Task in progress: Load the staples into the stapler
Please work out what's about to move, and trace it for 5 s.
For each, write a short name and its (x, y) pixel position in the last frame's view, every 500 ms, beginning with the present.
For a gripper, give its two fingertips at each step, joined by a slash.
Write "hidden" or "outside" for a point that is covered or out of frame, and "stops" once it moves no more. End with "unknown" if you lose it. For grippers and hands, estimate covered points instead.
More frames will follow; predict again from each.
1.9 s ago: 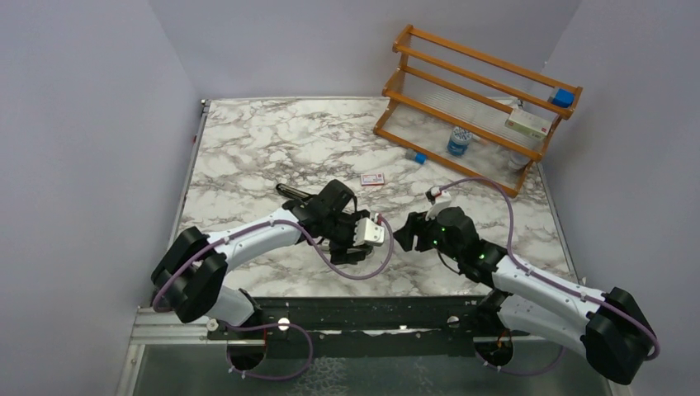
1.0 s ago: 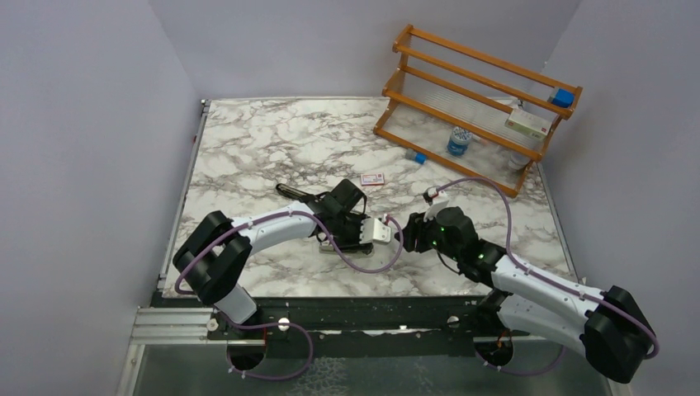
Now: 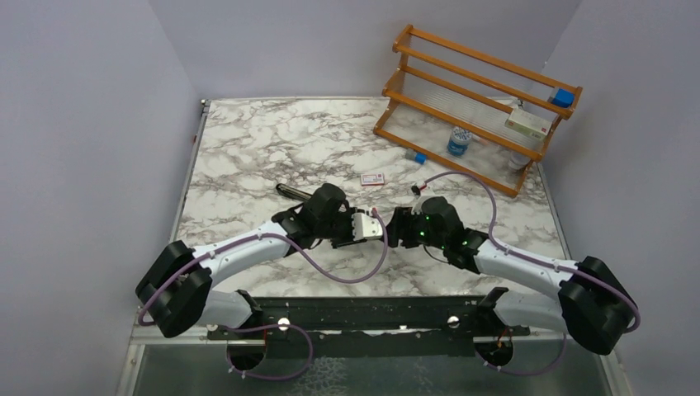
silver metal stapler: (357, 236) (357, 237) (362, 235) (359, 233) (359, 232) (359, 229) (362, 214) (365, 196) (377, 193) (388, 186) (398, 185)
robot's left gripper: (361, 229)/(362, 238) (359, 231)/(360, 240) (367, 227)/(368, 237) (364, 225)/(365, 234) (366, 222)/(367, 232) (367, 221)/(369, 231) (355, 201)/(359, 211) (333, 187)/(339, 196) (289, 159)/(289, 159) (284, 154)/(293, 158) (349, 155)/(374, 181)
robot's right gripper: (378, 235)/(392, 233) (373, 235)/(386, 234) (379, 237)/(392, 236) (388, 217)/(398, 216) (381, 225)/(389, 225) (382, 220)/(382, 220) (390, 208)/(390, 208) (398, 196)/(398, 196) (404, 188)/(404, 188) (410, 180)/(410, 180) (407, 181)/(407, 181)

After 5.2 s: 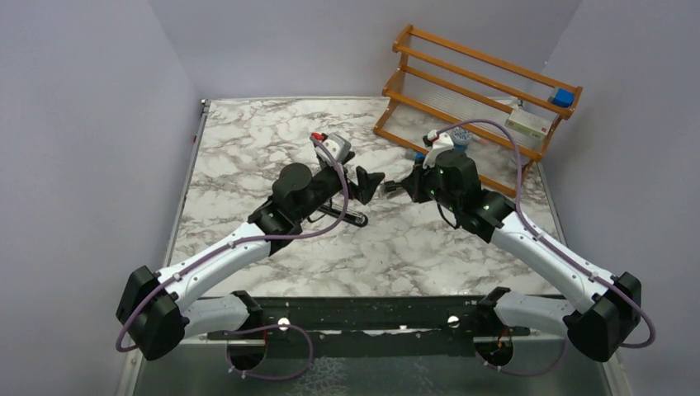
silver metal stapler: (402, 185) (400, 176) (399, 175) (398, 174) (392, 174) (378, 174) (368, 175) (360, 176) (358, 177) (360, 180) (364, 179)
robot's left gripper: (356, 154)/(384, 174) (367, 163)/(396, 169) (369, 169)/(393, 173) (378, 169)/(391, 171) (379, 169)/(390, 170) (346, 170)/(347, 170) (315, 177)/(317, 177) (307, 182)/(312, 181) (293, 183)/(308, 180) (299, 189)/(314, 187) (301, 191)/(322, 189)
robot's right gripper: (405, 180)/(405, 180) (402, 171)/(402, 171) (401, 168)/(401, 168) (401, 168)/(401, 168) (402, 169)/(403, 169) (410, 164)/(411, 164) (407, 162)/(407, 162) (404, 163)/(404, 163) stops

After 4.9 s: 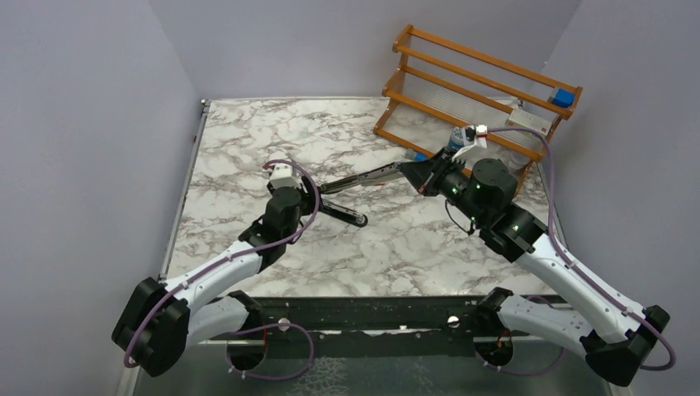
silver metal stapler: (362, 179) (374, 177) (360, 192) (348, 197) (347, 197) (345, 198) (342, 197) (337, 213) (322, 237) (319, 243) (317, 244)
robot's left gripper: (299, 190)/(319, 187) (293, 190)/(322, 188) (318, 164)/(343, 191) (343, 188)/(351, 212) (343, 196)/(348, 212) (343, 196)/(346, 203) (340, 194)/(343, 201) (338, 211)/(339, 218) (329, 241)/(328, 247) (327, 246)/(325, 252) (330, 231)/(325, 251)
robot's right gripper: (400, 164)/(401, 164) (402, 164)/(402, 164) (388, 174)/(388, 174) (372, 178)/(372, 178) (371, 179)/(372, 178) (372, 178)/(372, 178) (377, 171)/(382, 170) (397, 160)/(403, 159) (389, 175)/(396, 174) (387, 196)/(394, 195) (387, 206)/(394, 204)

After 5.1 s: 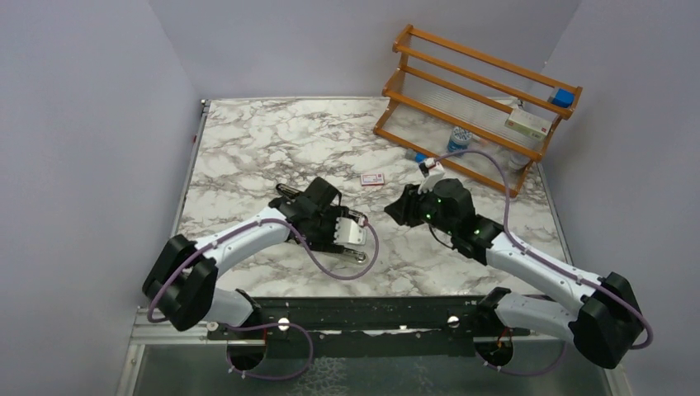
silver metal stapler: (317, 244) (317, 244) (317, 244) (316, 244) (315, 244) (313, 232) stops
robot's left gripper: (330, 222)/(327, 245) (293, 159)/(321, 175) (235, 159)/(269, 153) (232, 161)/(265, 153) (231, 161)/(263, 153) (231, 162)/(263, 155) (232, 162)/(264, 155) (236, 162)/(268, 156) (251, 157)/(285, 153) (284, 151)/(314, 149) (319, 170)/(340, 163)
robot's right gripper: (385, 208)/(393, 206) (359, 240)/(367, 231) (349, 252)/(353, 238) (344, 258)/(347, 245) (343, 251)/(345, 248) (337, 242)/(338, 239) (335, 238)/(338, 233) (331, 207)/(340, 196) (367, 171)/(381, 167) (379, 176)/(395, 175) (391, 183)/(405, 184)

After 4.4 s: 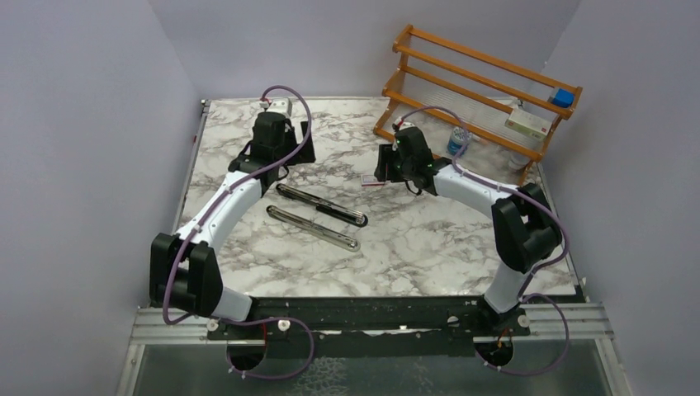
robot's left gripper: (281, 151)/(312, 149) (316, 168)/(338, 162) (343, 174)/(356, 170) (352, 176)/(361, 172) (353, 171)/(362, 168) (353, 176)/(360, 173) stops
robot's right gripper: (377, 173)/(393, 172) (391, 184)/(405, 186) (384, 178)/(395, 179) (379, 173)/(391, 172) (373, 157)/(384, 148) (373, 172)/(383, 165) (372, 174)/(382, 169) (371, 179)/(380, 174) (371, 185)/(379, 180) (367, 192)/(378, 182) (368, 192)/(376, 183)

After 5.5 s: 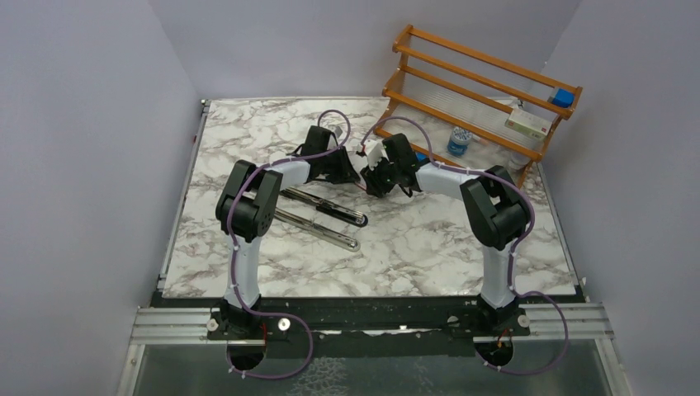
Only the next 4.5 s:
robot's left gripper: (356, 180)/(359, 178) (356, 179)/(360, 178) (356, 175)/(360, 172) (357, 178)/(361, 175) (358, 178)/(362, 176) (361, 180)/(365, 177) (363, 180)/(366, 178) (366, 183)/(370, 181) (367, 184)/(368, 183) (369, 189)/(369, 189)

